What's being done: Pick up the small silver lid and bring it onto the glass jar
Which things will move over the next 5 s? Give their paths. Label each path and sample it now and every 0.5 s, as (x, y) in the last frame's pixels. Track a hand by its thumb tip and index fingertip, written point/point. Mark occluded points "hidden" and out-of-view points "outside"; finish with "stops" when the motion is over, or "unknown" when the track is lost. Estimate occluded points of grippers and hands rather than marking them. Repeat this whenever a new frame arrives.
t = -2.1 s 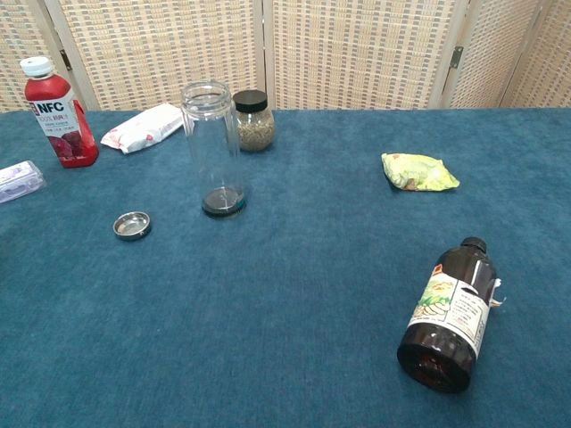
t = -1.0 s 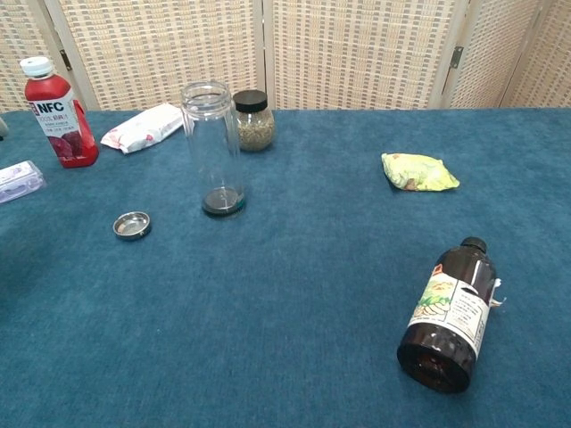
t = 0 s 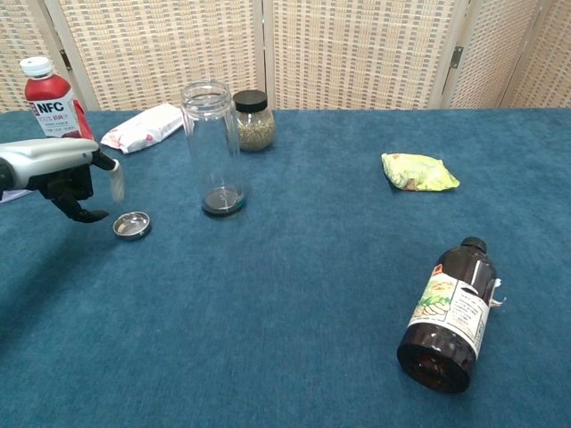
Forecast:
small silver lid: (132, 226) (132, 226) (132, 226) (132, 226) (131, 223) (125, 200) (124, 143) (144, 75) (188, 72) (212, 82) (207, 89)
left robot hand: (108, 214)/(119, 201) (126, 223)/(134, 212) (132, 227)/(136, 218) (133, 227)/(137, 219) (131, 219)/(133, 215) (125, 191)/(124, 189) (125, 130)/(124, 128) (146, 56)/(145, 54) (189, 54)/(188, 52) (215, 65)/(213, 63) (210, 74)/(208, 72)

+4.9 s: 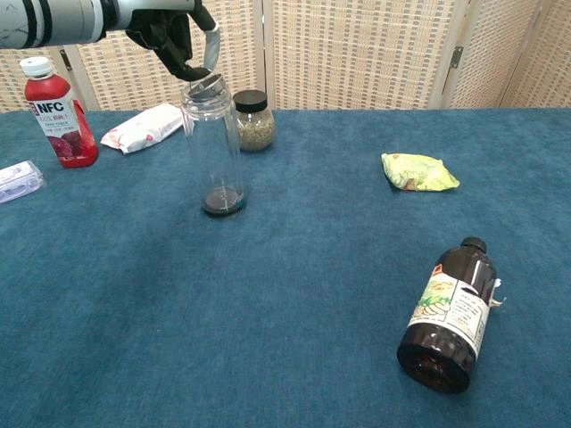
small silver lid: (207, 87) (206, 95) stops
left robot hand: (211, 72)/(209, 70) (208, 82)/(207, 79) (210, 89)/(212, 85) (210, 90)/(221, 80) (201, 89)/(221, 72) (198, 93)/(219, 86) (198, 97)/(220, 92) (201, 97)/(225, 98) (199, 94)/(222, 97) (190, 94)/(212, 94) (187, 101)/(208, 96)

